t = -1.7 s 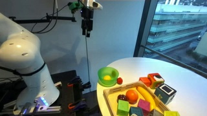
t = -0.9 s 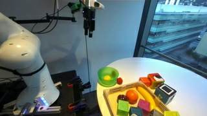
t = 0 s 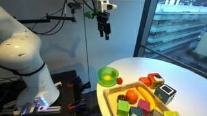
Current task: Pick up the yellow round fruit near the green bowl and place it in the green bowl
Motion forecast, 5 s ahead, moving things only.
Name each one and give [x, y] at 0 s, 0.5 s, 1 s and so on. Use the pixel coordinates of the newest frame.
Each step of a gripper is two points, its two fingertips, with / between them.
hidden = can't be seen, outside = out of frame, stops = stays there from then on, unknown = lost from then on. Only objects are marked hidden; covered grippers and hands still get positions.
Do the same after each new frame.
gripper: [107, 40]/[102, 37] [112, 46]/[106, 43] [117, 52]/[109, 49] [119, 53]/[110, 49] [117, 56]/[109, 53] [116, 63]/[108, 59] [115, 68]/[107, 64] [117, 69]/[109, 65] [118, 70]/[110, 65] [121, 69]/[113, 65] [120, 71]/[112, 66]

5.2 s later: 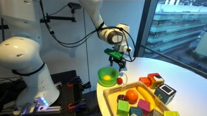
gripper: [119, 71]/[112, 67] [119, 71]/[111, 67] [120, 72]/[112, 67] [120, 72]/[112, 68] [117, 73]/[113, 70] [116, 71]/[116, 71] [118, 72]/[115, 70] [121, 72]/[113, 68] [120, 72]/[112, 67] [119, 73]/[110, 68] [118, 73]/[110, 68]

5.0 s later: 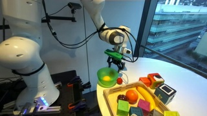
round yellow-orange fruit: [112, 74] [112, 74] [112, 74] [112, 74] [112, 74] [113, 73] [115, 69] [116, 64] [116, 60] [111, 63] [108, 69]
gripper: [118, 73]/[110, 68] [117, 74]/[109, 69] [117, 74]/[109, 69] [118, 74]/[109, 70] [116, 75]/[110, 71] [117, 74]/[111, 71] [119, 70]/[113, 67] [120, 66]/[114, 63] [120, 61]/[113, 59] [115, 65]/[109, 61] [112, 72]/[106, 68]

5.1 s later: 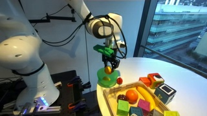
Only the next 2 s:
round yellow-orange fruit: [108, 70] [106, 74] [106, 76] stops
gripper: [112, 72]/[106, 68] [110, 75]/[103, 70] [110, 73]/[102, 67] [110, 66]/[102, 60] [111, 58]/[104, 53]

